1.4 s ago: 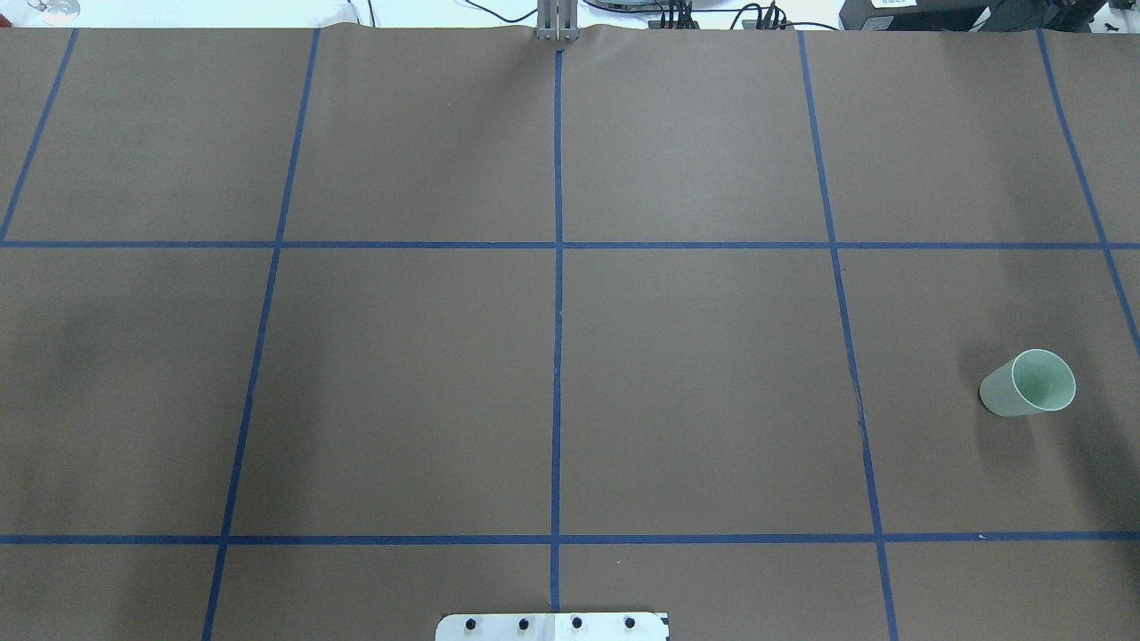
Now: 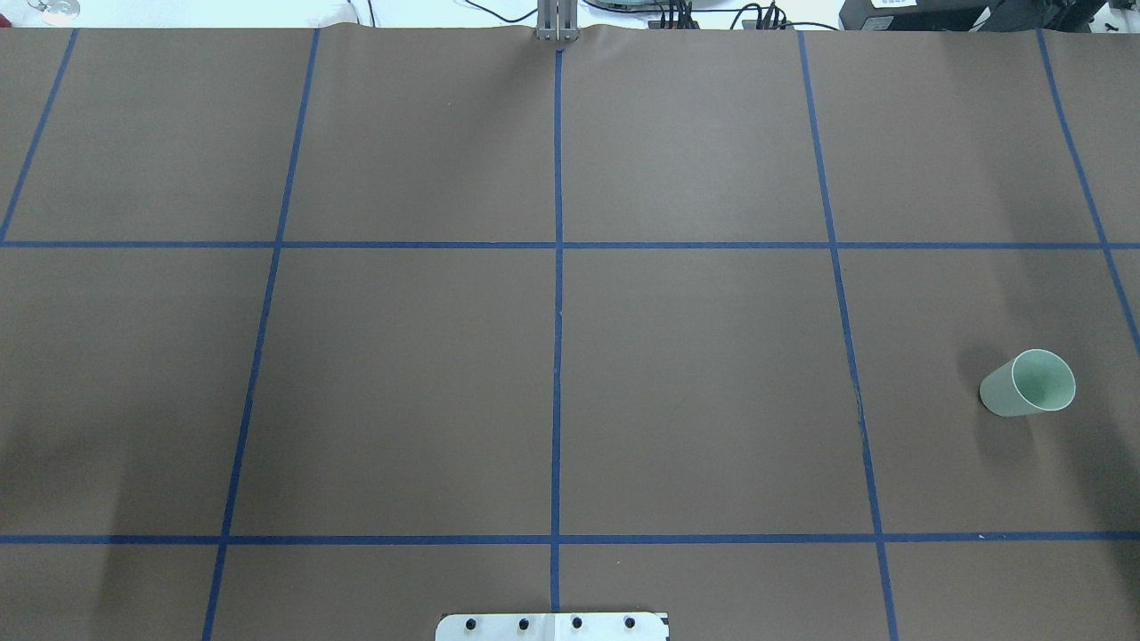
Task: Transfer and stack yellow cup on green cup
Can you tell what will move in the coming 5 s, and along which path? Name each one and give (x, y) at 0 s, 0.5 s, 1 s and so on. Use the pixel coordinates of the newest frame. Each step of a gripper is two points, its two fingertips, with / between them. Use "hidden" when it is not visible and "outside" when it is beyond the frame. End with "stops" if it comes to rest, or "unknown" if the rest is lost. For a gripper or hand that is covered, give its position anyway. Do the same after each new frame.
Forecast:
robot's left gripper: outside outside outside outside outside outside outside outside outside outside (49, 163)/(103, 153)
robot's right gripper: outside outside outside outside outside outside outside outside (1136, 317)/outside (1129, 311)/outside (1106, 276)/outside

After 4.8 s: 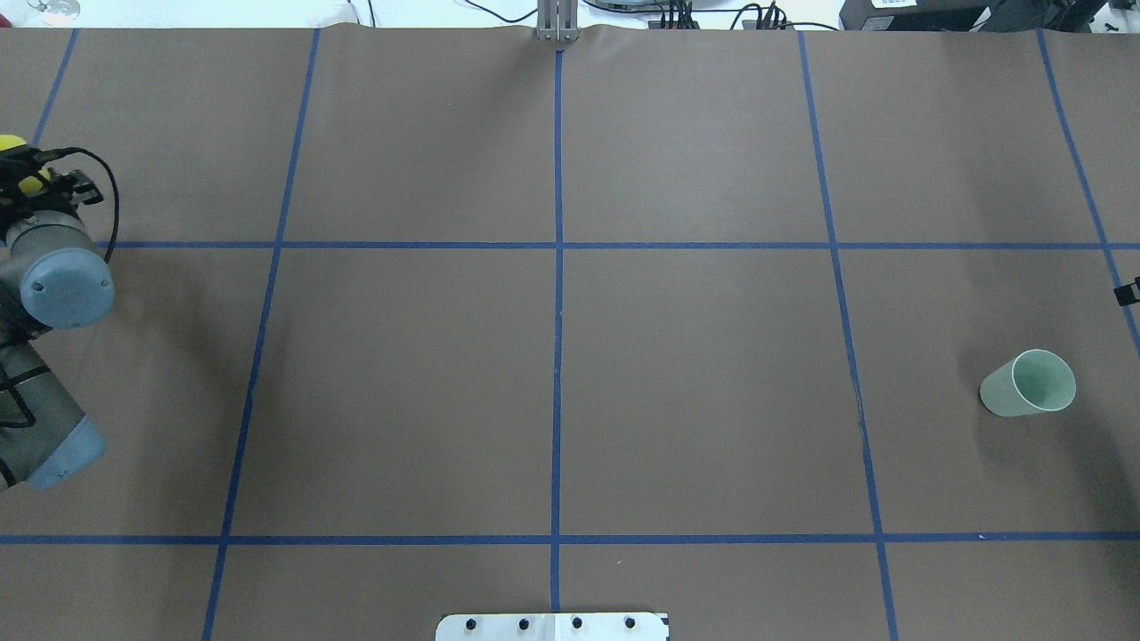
yellow cup: (11, 166) (133, 120) (286, 111) (435, 157) (497, 202) (540, 249) (549, 292) (552, 319) (555, 343) (564, 339) (573, 336)
robot's left gripper: outside/(45, 186) (125, 138)/(177, 138) (282, 125)/(328, 134) (431, 161)/(473, 182) (499, 189)/(540, 216) (544, 248)/(571, 289) (548, 289)/(564, 335) (552, 327)/(558, 379) (563, 330)/(567, 383) (570, 329)/(575, 382) (581, 327)/(588, 379)
robot's right gripper: (1120, 297)/outside (1075, 243)/(1137, 237) (962, 215)/(1023, 217) (834, 179)/(897, 192) (763, 177)/(828, 198) (707, 200)/(773, 224) (646, 248)/(714, 274) (611, 283)/(681, 310) (599, 314)/(669, 339) (586, 338)/(654, 358) (583, 349)/(646, 367)

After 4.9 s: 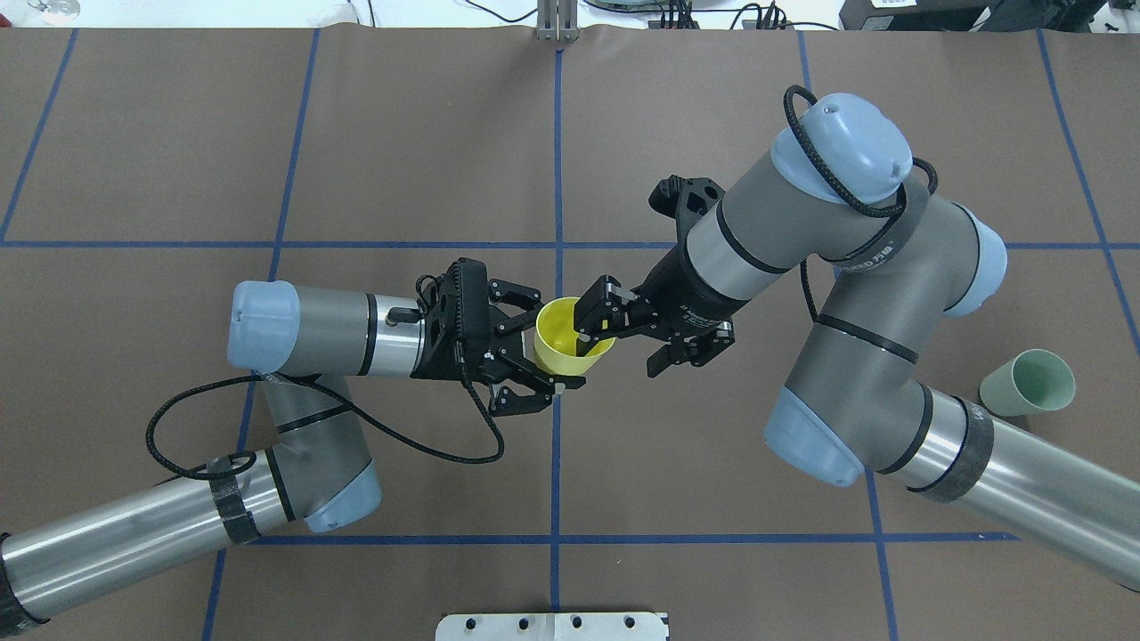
yellow cup: (572, 337) (576, 335) (579, 335) (576, 335) (576, 330) (628, 319) (764, 305) (900, 290) (1002, 295) (1045, 331) (1070, 353)
robot's right gripper: (583, 348)/(647, 366) (580, 353)/(637, 368) (591, 353)/(615, 360) (594, 352)/(606, 355) (593, 348)/(604, 351) (622, 314)/(625, 315) (765, 253)/(767, 255) (953, 273)/(955, 275) (1086, 329)/(1089, 330) (1102, 351)/(1106, 352) (1104, 359)/(1107, 360)

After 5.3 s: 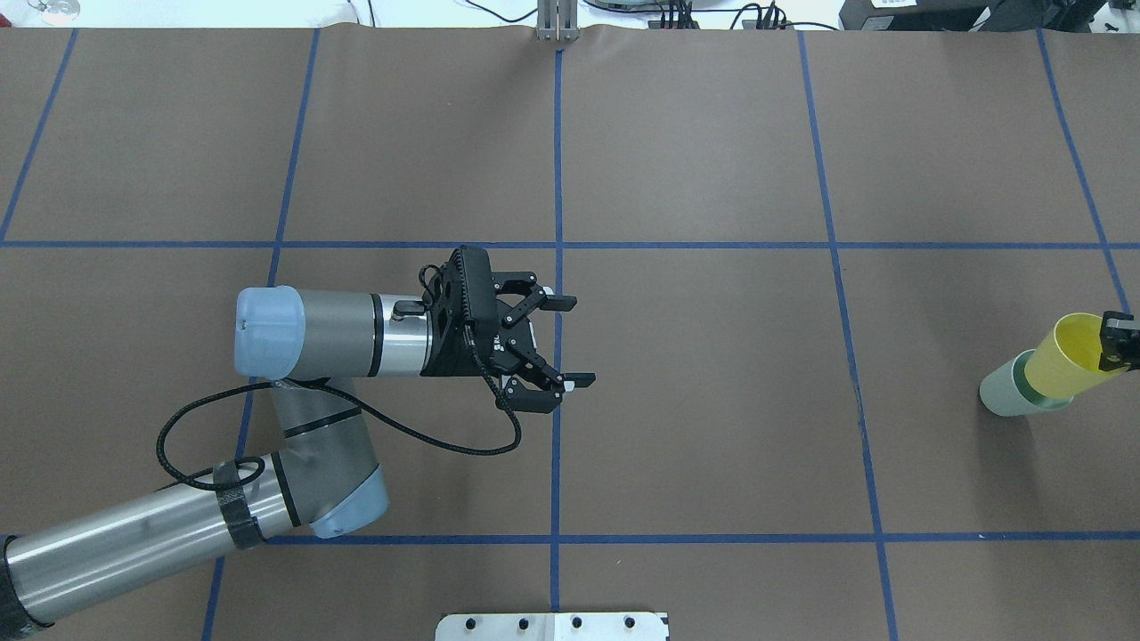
yellow cup: (1071, 356) (1065, 363) (1048, 373) (1040, 379) stops
robot's left gripper: (578, 307)/(595, 377) (581, 304)/(598, 374) (584, 304)/(603, 374) (573, 279)/(600, 343) (423, 220)/(460, 266) (225, 158)/(270, 188) (28, 129)/(81, 139) outside outside outside outside
robot's right gripper: (1104, 362)/(1108, 363) (1101, 366)/(1105, 368) (1092, 363)/(1112, 370) (1066, 343)/(1138, 368) (1052, 302)/(1130, 329) (1042, 276)/(1117, 303) (1041, 255)/(1117, 277) (1078, 241)/outside (1121, 244)/outside (1119, 236)/outside (1116, 231)/outside

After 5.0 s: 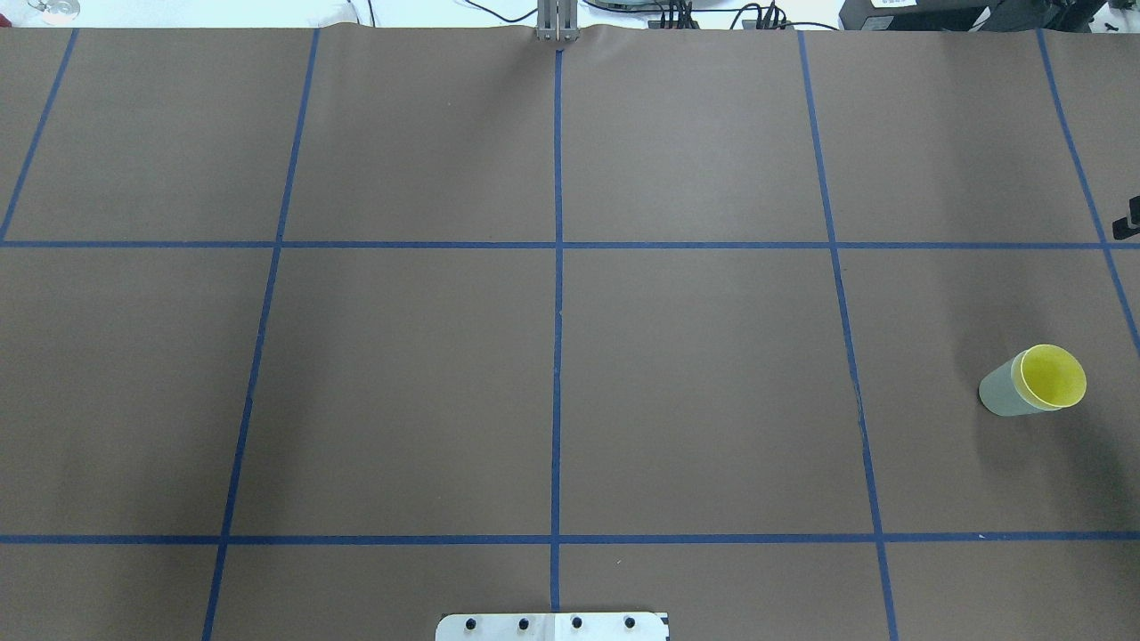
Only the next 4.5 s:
robot's right gripper: (1116, 232)/outside (1122, 247)/outside (1133, 270)/outside (1135, 274)/outside outside outside stops

